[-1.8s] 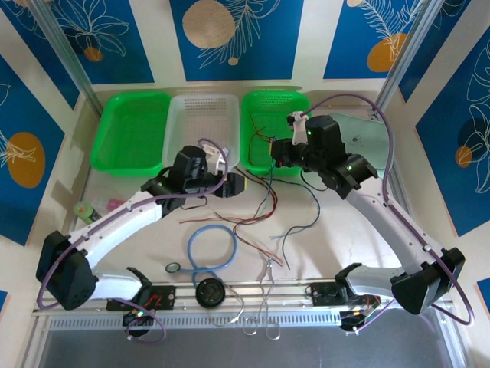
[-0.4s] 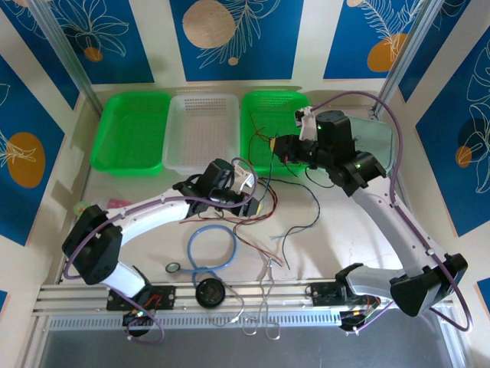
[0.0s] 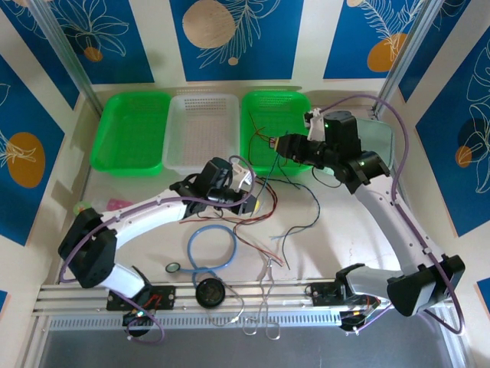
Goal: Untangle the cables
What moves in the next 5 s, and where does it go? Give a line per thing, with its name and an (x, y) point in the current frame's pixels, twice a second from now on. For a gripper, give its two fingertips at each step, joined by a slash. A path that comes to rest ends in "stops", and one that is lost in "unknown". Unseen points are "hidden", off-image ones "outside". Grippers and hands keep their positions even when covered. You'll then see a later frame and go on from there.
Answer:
black cable: (267, 178) (266, 172) (266, 170) (275, 174) (259, 142) (264, 113) (238, 104) (212, 102) (184, 109) (142, 124) (107, 136)
light blue cable: (268, 178) (267, 172) (267, 170) (278, 174) (265, 143) (293, 124) (302, 112) (311, 106) (323, 107) (337, 115) (344, 119)
robot's left gripper: (257, 205)/(257, 205) (260, 197)/(260, 197) (260, 195)/(260, 195) (247, 183)/(248, 183) (218, 139)/(218, 139) (180, 113)/(181, 113) (141, 106)/(141, 106) (109, 107)/(109, 107) (72, 120)/(72, 119) (55, 130)/(55, 130) (63, 111)/(63, 111)
robot's right gripper: (277, 145)/(287, 147) (278, 177)/(288, 181) (266, 183)/(274, 187) (285, 166)/(285, 166) (308, 125)/(308, 125) (333, 112)/(333, 112) (352, 104)/(352, 104) (369, 106)/(369, 106) (383, 108)/(383, 108) (393, 111)/(393, 111) (381, 104)/(382, 104)

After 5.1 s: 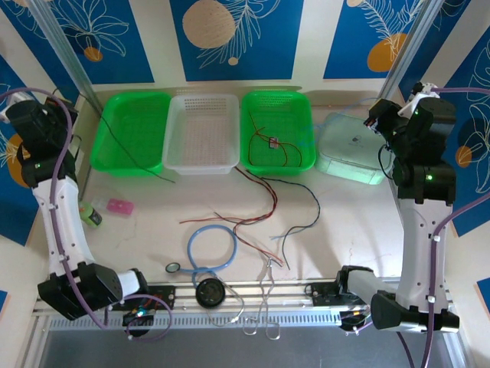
black cable: (112, 133) (85, 118) (81, 106) (105, 107) (118, 119) (126, 134) (134, 148) (139, 157) stops
light blue cable: (339, 115) (336, 116) (343, 119) (346, 127) (329, 135) (317, 137) (306, 140) (293, 140) (281, 137) (276, 134) (298, 138)
robot's left gripper: (61, 103)/(61, 103) (20, 29)/(20, 29) (13, 2)/(13, 2) (43, 11)/(43, 10) (124, 91)/(124, 90) (141, 135)/(156, 122) (173, 95)/(198, 100) (238, 132)/(248, 158) (249, 133)/(256, 160) (256, 149)/(256, 149) (233, 164)/(233, 165)
robot's right gripper: (380, 104)/(380, 104) (367, 104)/(367, 104) (363, 107)/(364, 107) (361, 110)/(362, 110) (354, 111)/(354, 111) (346, 111)/(346, 111) (328, 111)/(328, 111) (305, 113)/(305, 113) (295, 112)/(295, 112) (298, 110)/(298, 110) (367, 110)/(367, 110)

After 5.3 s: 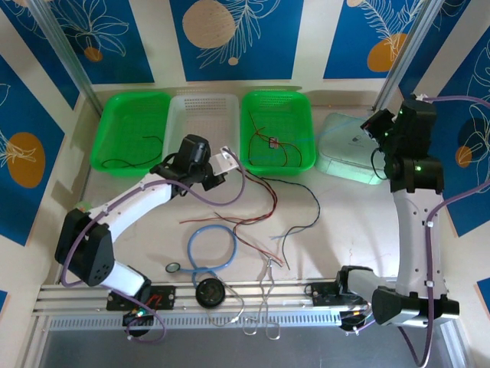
light blue cable: (310, 140) (278, 131) (239, 133) (211, 143) (204, 148) (204, 144) stops
robot's left gripper: (225, 169)/(225, 169) (208, 126)/(208, 126) (178, 123)/(203, 132) (160, 128)/(188, 134) (156, 142)/(185, 146) (158, 148)/(187, 149) (189, 177)/(216, 182) (191, 179)/(218, 184) (195, 187)/(221, 192) (192, 185)/(219, 190) (190, 184)/(217, 190)
robot's right gripper: (378, 118)/(379, 118) (307, 111)/(307, 111) (236, 93)/(236, 93) (208, 126)/(208, 126) (207, 145)/(214, 146) (219, 127)/(230, 128) (277, 193)/(289, 195) (295, 235)/(305, 240) (291, 237)/(298, 241) (287, 237)/(292, 241) (281, 241)/(285, 243)

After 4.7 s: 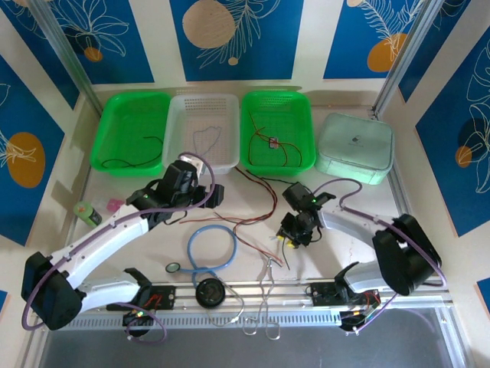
black cable: (300, 212) (299, 212) (298, 211) (295, 204) (291, 197) (287, 187) (280, 165) (275, 152) (273, 152) (271, 151) (269, 150)
light blue cable: (302, 206) (301, 207) (300, 207) (296, 200) (292, 194) (288, 185) (281, 166) (276, 154) (274, 153) (272, 152) (269, 151)
robot's left gripper: (192, 185)/(219, 190) (189, 184)/(216, 190) (198, 178)/(223, 189) (253, 177)/(264, 204) (270, 184)/(280, 201) (280, 190)/(280, 190) (270, 142)/(270, 142) (267, 136)/(267, 136) (267, 135)/(267, 135) (268, 134)/(268, 134) (268, 128)/(268, 128)
robot's right gripper: (282, 239)/(288, 243) (282, 243)/(284, 244) (287, 225)/(287, 225) (297, 190)/(297, 190) (288, 178)/(288, 178) (285, 175)/(285, 175) (302, 148)/(309, 152) (275, 178)/(287, 163) (260, 165)/(271, 147) (257, 145)/(270, 128) (269, 130)/(282, 114)

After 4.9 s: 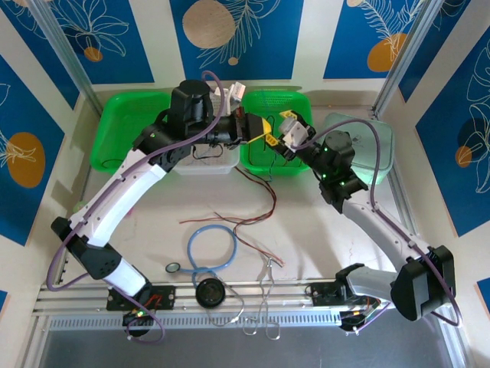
black cable: (273, 149) (256, 154) (242, 159) (242, 159) (248, 152) (266, 127) (253, 104) (237, 95) (230, 97) (214, 108) (198, 111)
light blue cable: (273, 149) (256, 155) (243, 159) (243, 158) (252, 151) (280, 140) (288, 124) (294, 109) (306, 105) (318, 108) (337, 109)
robot's left gripper: (268, 129)/(269, 129) (253, 134)/(253, 134) (236, 145)/(236, 145) (234, 147)/(234, 147) (230, 144)/(230, 144) (226, 117)/(226, 117) (200, 94)/(200, 94) (161, 91)/(162, 91) (144, 102)/(144, 102) (124, 119)/(124, 119) (109, 123)/(109, 123)
robot's right gripper: (267, 131)/(281, 115) (289, 138)/(304, 123) (278, 121)/(287, 127) (249, 127)/(256, 134) (254, 126)/(254, 126) (297, 94)/(297, 94) (310, 87)/(310, 87) (329, 84)/(329, 85) (355, 90)/(355, 90) (367, 99)/(367, 100) (373, 102)/(373, 102)

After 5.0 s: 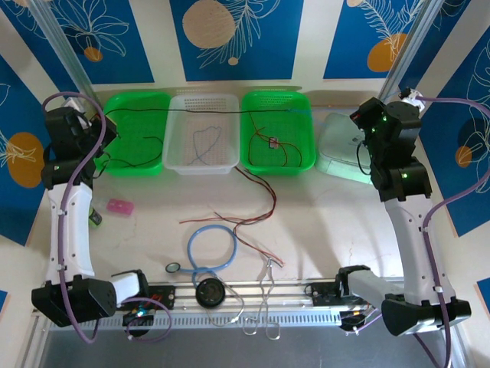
black cable: (198, 111) (163, 121) (148, 128) (147, 134) (147, 140) (144, 143) (141, 145) stops
light blue cable: (337, 109) (347, 132) (352, 142) (352, 141) (352, 141) (353, 142) (356, 144) (351, 136) (315, 102) (258, 72) (218, 113)
robot's left gripper: (108, 123)/(108, 123) (106, 122)/(106, 122) (85, 79)/(85, 79) (80, 69)/(80, 69) (135, 146)/(135, 146) (141, 156)/(141, 156) (130, 148)/(131, 147) (120, 148)/(138, 137) (151, 130)/(173, 125) (177, 161)/(199, 157) (168, 178)/(190, 172)
robot's right gripper: (373, 102)/(373, 102) (382, 104)/(382, 104) (381, 105)/(381, 105) (381, 107)/(381, 107) (383, 109)/(383, 110) (388, 114)/(388, 114) (389, 118)/(389, 118) (390, 114)/(390, 114) (343, 64)/(344, 64) (273, 19)/(273, 19) (213, 92)/(213, 93)

